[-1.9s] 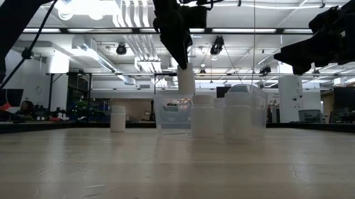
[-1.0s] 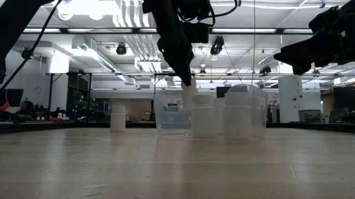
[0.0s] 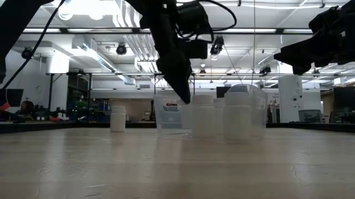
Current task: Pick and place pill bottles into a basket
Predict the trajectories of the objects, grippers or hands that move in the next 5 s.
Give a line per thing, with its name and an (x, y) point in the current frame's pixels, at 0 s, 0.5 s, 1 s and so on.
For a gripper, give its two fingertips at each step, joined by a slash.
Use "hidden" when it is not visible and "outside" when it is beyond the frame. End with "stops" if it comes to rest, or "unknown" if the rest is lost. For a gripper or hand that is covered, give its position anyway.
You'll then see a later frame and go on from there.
robot's left gripper: (191, 103)/(190, 105) (192, 105)/(190, 106) (193, 103)/(191, 105) (192, 69)/(192, 67) (171, 48)/(170, 42) (150, 47)/(149, 41) (131, 64)/(129, 60) (122, 79)/(120, 77) (123, 92)/(121, 91) (125, 103)/(124, 103) (124, 104)/(124, 103)

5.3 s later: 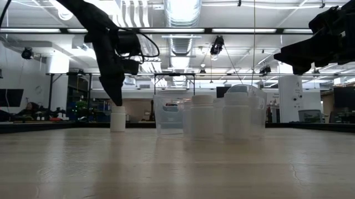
white pill bottle: (118, 119) (118, 119) (118, 119) (119, 117) (124, 104) (126, 87) (130, 76) (137, 65) (151, 61) (168, 66) (175, 86)
robot's left gripper: (123, 106)/(123, 105) (121, 111)/(122, 111) (123, 110)/(124, 110) (123, 110)/(124, 110) (129, 97)/(130, 95) (131, 79)/(132, 77) (133, 70)/(134, 67) (140, 57)/(141, 52) (155, 53)/(155, 48) (172, 60)/(172, 56) (183, 78)/(182, 76)

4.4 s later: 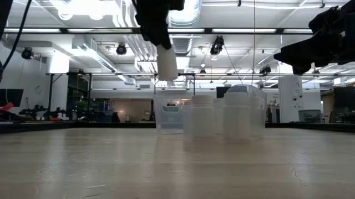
white pill bottle: (166, 62) (174, 82) (178, 102) (175, 116) (172, 117) stops
robot's left gripper: (171, 56)/(170, 51) (181, 74)/(180, 72) (185, 92)/(184, 92) (181, 107)/(180, 108) (175, 109)/(173, 110) (182, 67)/(181, 64) (182, 42)/(181, 36) (153, 25)/(151, 16) (121, 25)/(118, 14) outside outside

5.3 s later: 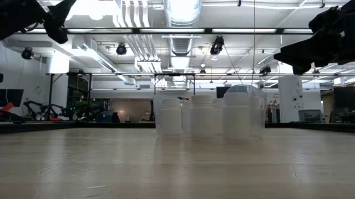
robot's left gripper: outside (82, 13)/outside (84, 53)/(69, 43) (87, 68)/(73, 61) (87, 75)/(73, 68) stops

